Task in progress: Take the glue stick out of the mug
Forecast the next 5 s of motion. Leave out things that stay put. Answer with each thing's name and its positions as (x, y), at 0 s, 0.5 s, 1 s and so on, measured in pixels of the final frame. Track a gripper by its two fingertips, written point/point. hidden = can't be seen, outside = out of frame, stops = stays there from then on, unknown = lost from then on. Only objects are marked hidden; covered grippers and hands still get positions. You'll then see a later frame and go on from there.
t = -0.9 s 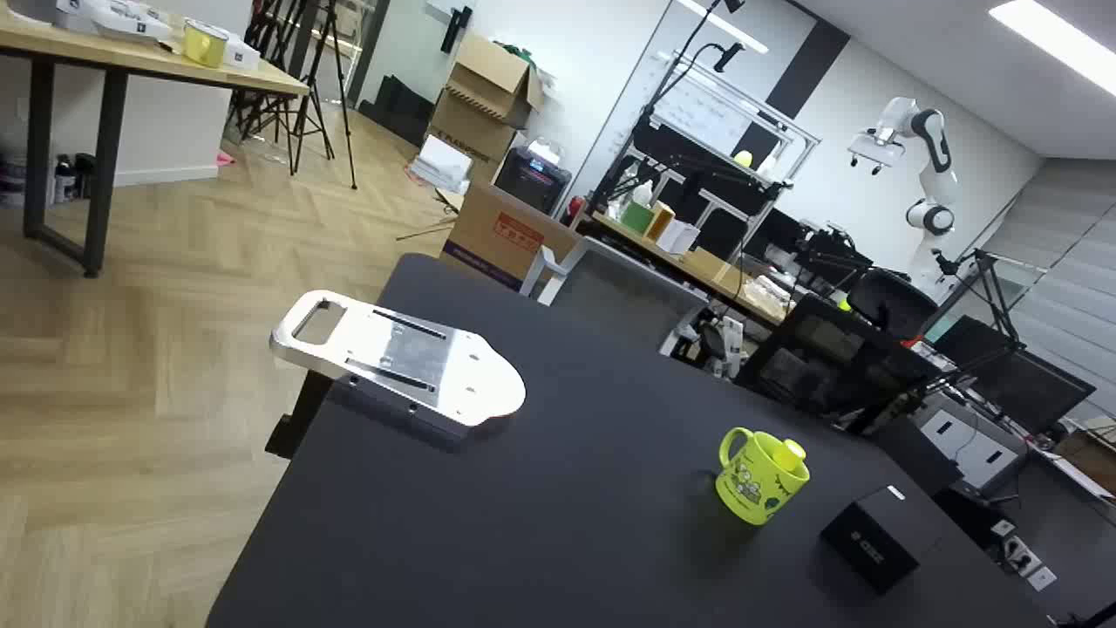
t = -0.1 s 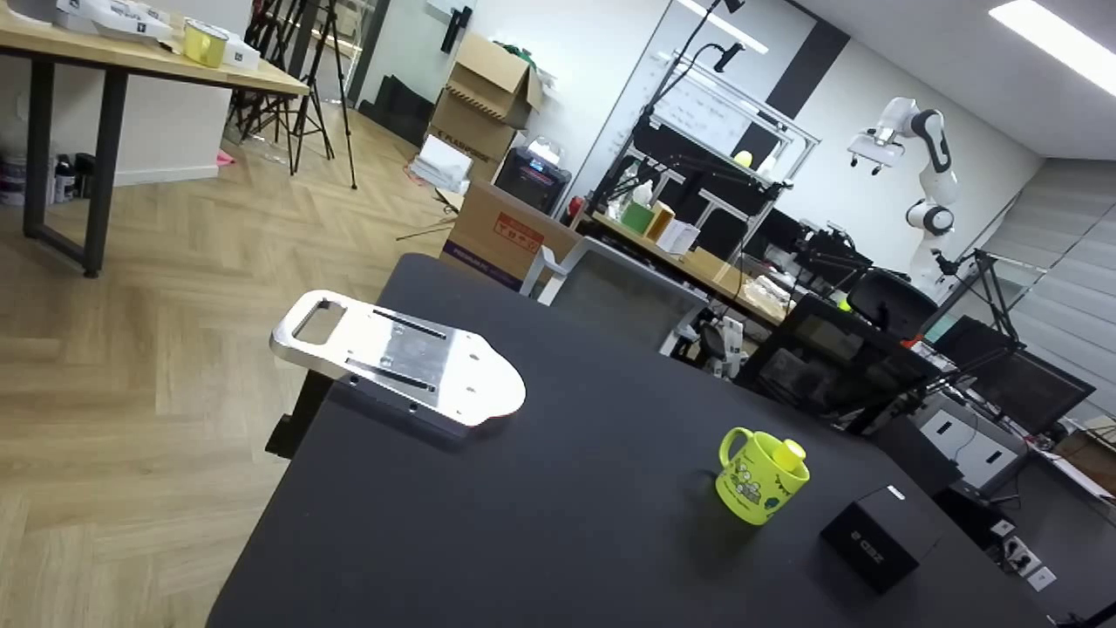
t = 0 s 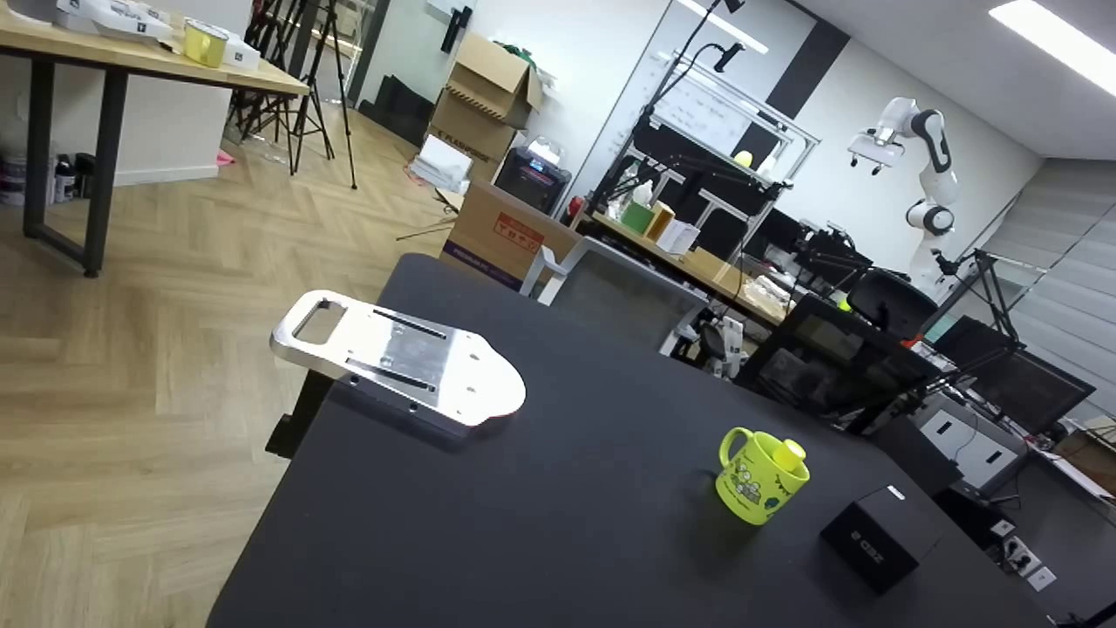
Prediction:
green and yellow glue stick: (764, 480) (764, 480) (764, 480) (764, 480) (764, 480) (764, 480) (770, 480) (790, 426) (707, 321) (618, 277) (624, 296)
gripper: outside (1054, 471)/(980, 441) (887, 428)/(833, 402) (828, 431)/(778, 407) (831, 441)/(781, 416) (811, 460)/(771, 442) (812, 462)/(793, 454) (843, 403)/(825, 394) (804, 272)/(788, 261) (664, 249)/(645, 241) (676, 268)/(658, 260)

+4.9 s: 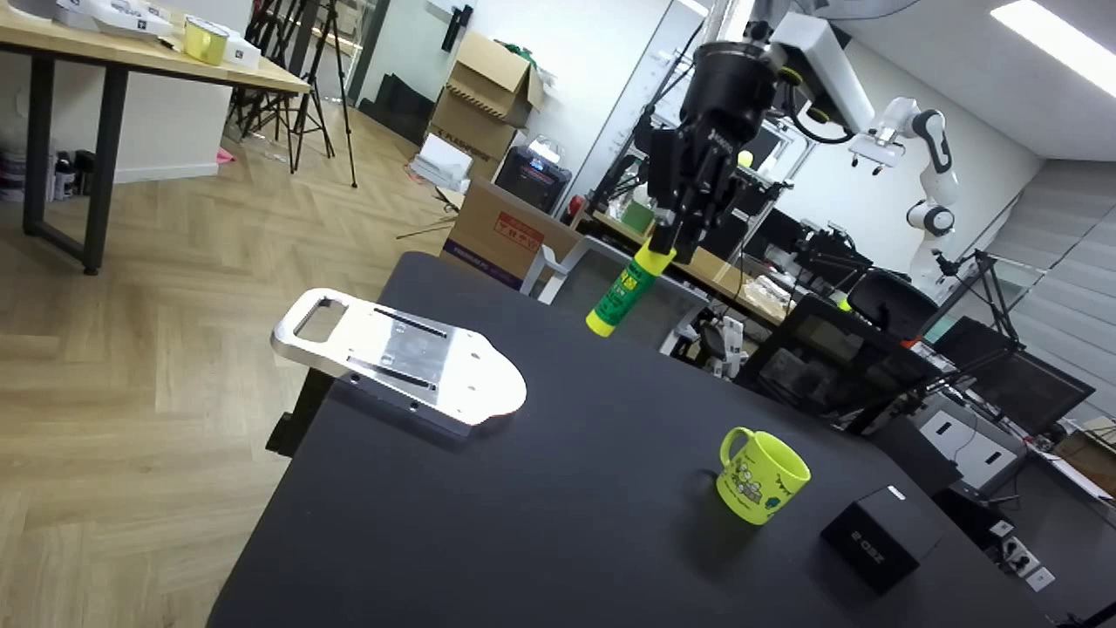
green and yellow glue stick: (631, 288) (581, 350) (574, 361) (573, 366) (584, 376) (618, 421) (642, 454) (636, 459) (631, 478) (631, 516) (624, 530)
gripper: (676, 260)/(658, 252) (626, 320)/(609, 314) (604, 334)/(587, 335) (610, 337)/(594, 340) (608, 334)/(593, 339) (648, 383)/(637, 391) (658, 408)/(653, 419) (657, 404)/(652, 414) (640, 429)/(634, 440) (612, 473)/(606, 486) (600, 476)/(591, 495)

